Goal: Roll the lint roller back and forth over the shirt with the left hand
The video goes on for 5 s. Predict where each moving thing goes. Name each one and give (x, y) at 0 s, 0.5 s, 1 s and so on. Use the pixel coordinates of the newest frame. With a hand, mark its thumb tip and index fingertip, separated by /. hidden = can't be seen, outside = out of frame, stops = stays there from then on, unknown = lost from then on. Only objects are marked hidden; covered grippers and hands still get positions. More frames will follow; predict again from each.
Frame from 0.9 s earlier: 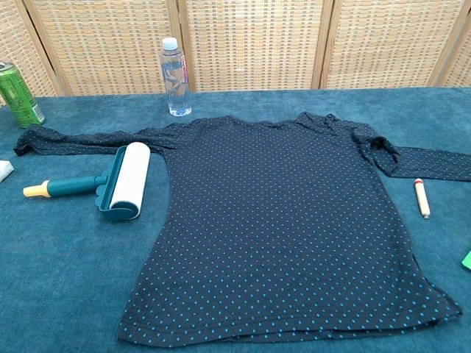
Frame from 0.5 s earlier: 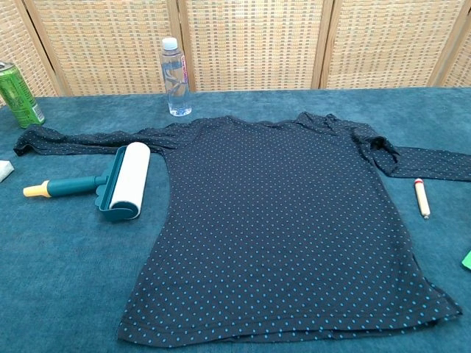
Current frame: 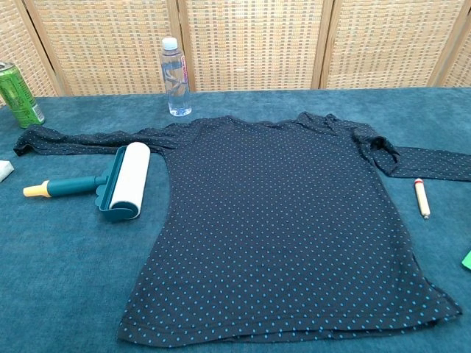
teal lint roller: (110, 184) (110, 184) (110, 184) (110, 184) (110, 184) (110, 184) (110, 184) (116, 153) (135, 151) (173, 170) (208, 172)
left robot hand: outside outside outside (23, 165)/(32, 143) (52, 188)/(54, 171) (63, 197)/(66, 179) (67, 197)/(68, 180) (66, 162)/(68, 143) (84, 151)/(88, 135) (126, 168)/(132, 151) (161, 173)/(167, 155)

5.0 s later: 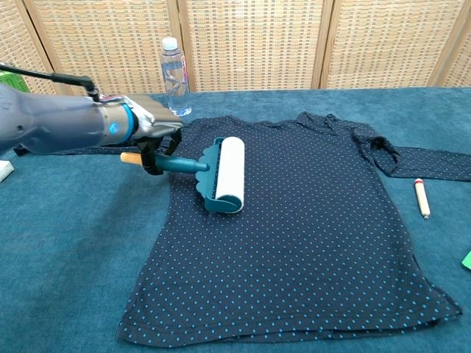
teal lint roller: (208, 172) (257, 178) (232, 177) (174, 174) (192, 175) (248, 183) (238, 183) (169, 179) (132, 165) (119, 180) (119, 180)
left robot hand: (161, 173)/(167, 155) (208, 179)/(214, 161) (184, 176)/(191, 158) (128, 174)/(134, 156) (146, 175)/(152, 157) (198, 188)/(203, 169) (189, 184)/(195, 165) (122, 175)/(130, 157) (85, 164)/(91, 146) (65, 170)/(99, 115) outside

